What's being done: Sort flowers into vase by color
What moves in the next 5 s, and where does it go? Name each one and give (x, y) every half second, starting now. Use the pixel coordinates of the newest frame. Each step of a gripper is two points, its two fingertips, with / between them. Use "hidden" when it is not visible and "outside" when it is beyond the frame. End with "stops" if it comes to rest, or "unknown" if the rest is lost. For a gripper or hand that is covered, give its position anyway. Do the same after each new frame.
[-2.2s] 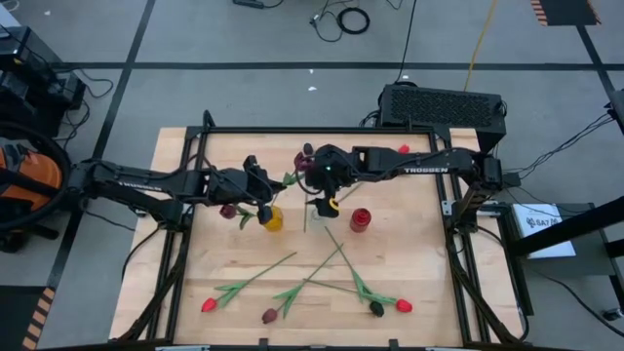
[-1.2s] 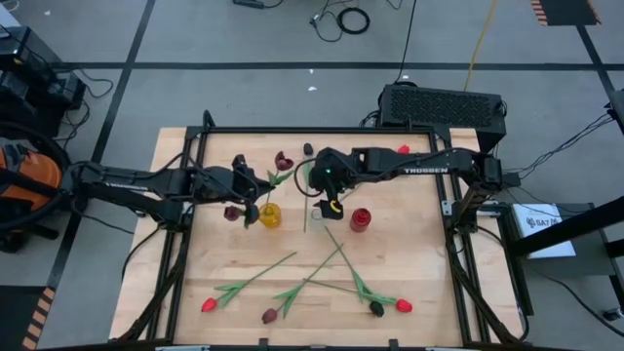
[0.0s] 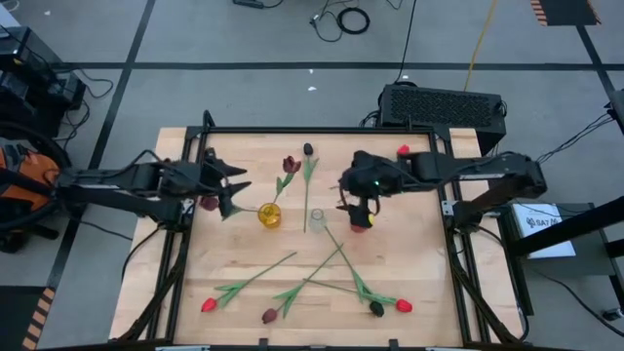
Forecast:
purple tulip: (300, 286) (300, 286) (300, 286) (300, 286) (300, 286) (300, 286) (300, 286) (300, 286) (301, 285) (298, 281) (297, 274)
robot's left gripper: (247, 171)/(251, 182) (249, 153)/(254, 165) (216, 149)/(216, 162) (227, 193)/(225, 199) (227, 178)/(227, 181) (227, 177)/(227, 180) (227, 177)/(227, 180) (228, 178)/(228, 181) (228, 179)/(229, 181) (230, 179)/(230, 182) (227, 174)/(228, 177)
robot's right gripper: (337, 207)/(339, 183) (334, 225)/(335, 201) (332, 235)/(331, 210) (328, 254)/(327, 227) (314, 259)/(314, 234) (308, 291)/(305, 272) (303, 297)/(300, 281) (302, 291)/(299, 279) (302, 289)/(301, 283) (300, 285)/(300, 285) (306, 272)/(306, 272)

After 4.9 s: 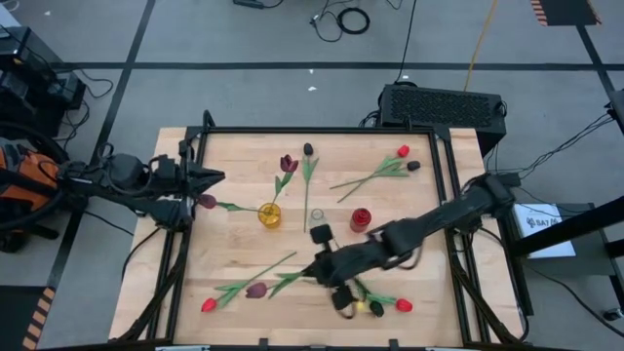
purple tulip: (294, 277) (320, 246) (332, 217) (323, 204) (318, 203) (309, 201) (296, 205) (292, 207) (310, 202) (314, 202) (316, 207)
robot's left gripper: (228, 175)/(228, 178) (231, 184)/(231, 187) (262, 190)/(262, 192) (275, 199)/(276, 204) (291, 207)/(292, 223) (303, 208)/(305, 225) (304, 208)/(306, 225) (296, 205)/(297, 216) (278, 202)/(279, 202) (285, 210)/(285, 210) (287, 219)/(287, 220)
robot's right gripper: (304, 274)/(304, 274) (327, 252)/(327, 251) (336, 203)/(336, 203) (317, 209)/(317, 208) (315, 208)/(315, 208) (303, 208)/(303, 208) (289, 212)/(290, 212) (288, 213)/(288, 212) (289, 225)/(294, 206) (291, 212)/(296, 197) (294, 203)/(294, 203)

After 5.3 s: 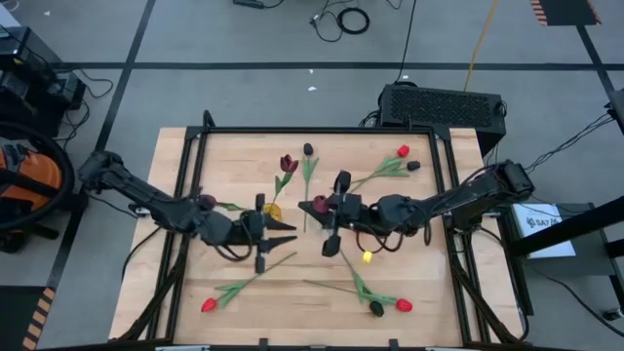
purple tulip: (317, 210) (319, 215) (321, 220) (320, 220) (293, 203) (266, 185) (272, 191) (273, 192) (272, 191) (273, 197) (277, 207)
robot's left gripper: (297, 228)/(298, 237) (314, 225)/(316, 243) (323, 225)/(325, 242) (325, 230)/(326, 232) (297, 212)/(297, 212) (271, 191)/(271, 191) (278, 191)/(278, 192) (277, 200)/(277, 200) (275, 195)/(275, 196) (275, 199)/(277, 203) (276, 206)/(277, 211)
robot's right gripper: (299, 204)/(299, 204) (304, 214)/(304, 214) (303, 214)/(303, 214) (303, 215)/(303, 213) (318, 236)/(320, 212) (338, 239)/(340, 216) (332, 226)/(336, 206) stops

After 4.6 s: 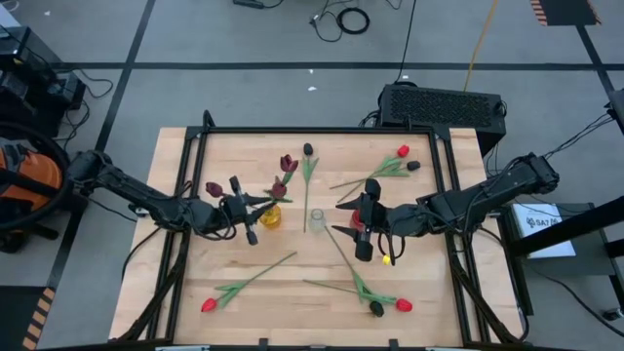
purple tulip: (274, 199) (278, 210) (286, 213) stops
robot's left gripper: (275, 199)/(277, 204) (276, 208)/(277, 213) (271, 211)/(273, 227) (263, 226)/(262, 243) (256, 227)/(254, 245) (247, 242)/(239, 260) (236, 222)/(229, 242) (246, 217)/(243, 237) (251, 233)/(246, 253) (251, 243)/(245, 262) (261, 229)/(258, 248)
robot's right gripper: (332, 225)/(336, 207) (333, 225)/(336, 208) (333, 226)/(337, 208) (335, 224)/(339, 206) (335, 223)/(339, 206) (335, 223)/(339, 206) (335, 222)/(339, 205) (338, 215)/(344, 199) (361, 258)/(363, 243) (366, 273)/(369, 260) (369, 193)/(375, 179)

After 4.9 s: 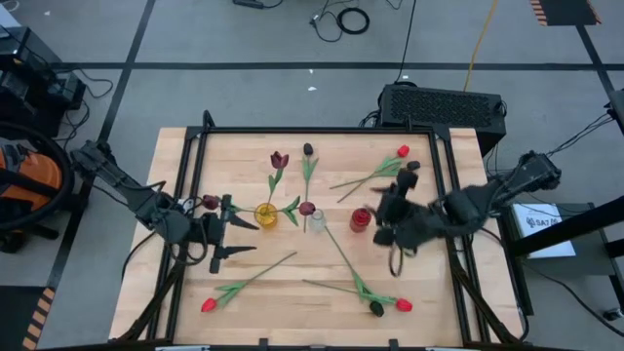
robot's left gripper: (259, 230)/(256, 249) (268, 227)/(267, 245) (274, 233)/(274, 250) (277, 234)/(277, 251) (277, 231)/(278, 248) stops
robot's right gripper: (365, 204)/(370, 190) (371, 188)/(374, 174) (379, 162)/(386, 151) (374, 165)/(385, 159) (380, 164)/(392, 161) (376, 169)/(388, 170) (373, 165)/(384, 166) (374, 170)/(386, 170) (378, 161)/(389, 162) (377, 165)/(389, 166) (378, 166)/(389, 167)

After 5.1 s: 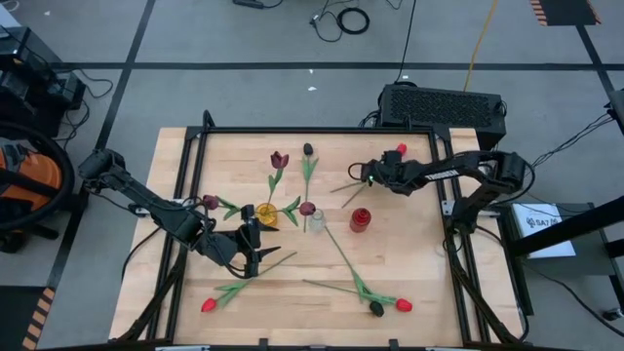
red tulip: (376, 174) (373, 171) (371, 170) (375, 168) (377, 167) (382, 167) (385, 165) (386, 162) (386, 161) (383, 172) (377, 183)
robot's left gripper: (279, 231)/(280, 247) (279, 231)/(280, 247) (278, 230)/(279, 247) (278, 230)/(279, 247) (278, 230)/(279, 247) (278, 230)/(279, 247) (278, 230)/(279, 247) (280, 231)/(281, 248) (283, 241)/(283, 258) (289, 246)/(288, 265) (310, 250)/(309, 269)
robot's right gripper: (378, 168)/(389, 168) (371, 159)/(383, 158) (368, 166)/(380, 165) (374, 162)/(386, 162) (379, 159)/(388, 159) (382, 158)/(386, 158) (379, 151)/(379, 151) (373, 140)/(373, 139) (384, 158)/(384, 158) (381, 167)/(381, 167) (371, 182)/(371, 182)

